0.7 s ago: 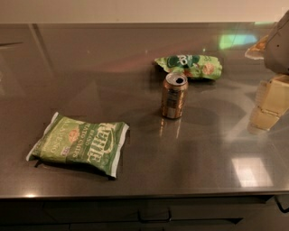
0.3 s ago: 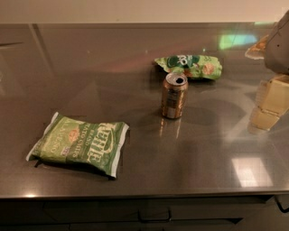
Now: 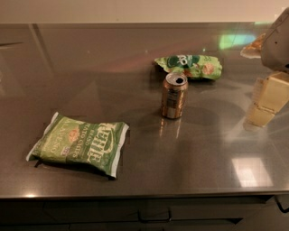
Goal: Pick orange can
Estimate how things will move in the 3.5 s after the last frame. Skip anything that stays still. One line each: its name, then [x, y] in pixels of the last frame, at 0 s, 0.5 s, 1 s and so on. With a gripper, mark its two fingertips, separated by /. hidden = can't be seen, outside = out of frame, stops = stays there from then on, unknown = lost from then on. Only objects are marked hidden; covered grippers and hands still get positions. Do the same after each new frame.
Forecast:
orange can: [174, 96] [174, 96] [174, 96] [174, 96] [174, 96] [174, 94] [173, 90] [173, 87]
robot gripper: [250, 128]/[243, 54] [232, 123]/[226, 55] [213, 118]/[211, 57] [196, 114]/[198, 59] [183, 111]/[187, 62] [176, 100]/[179, 70] [174, 94]/[178, 70] [175, 90]/[178, 67]

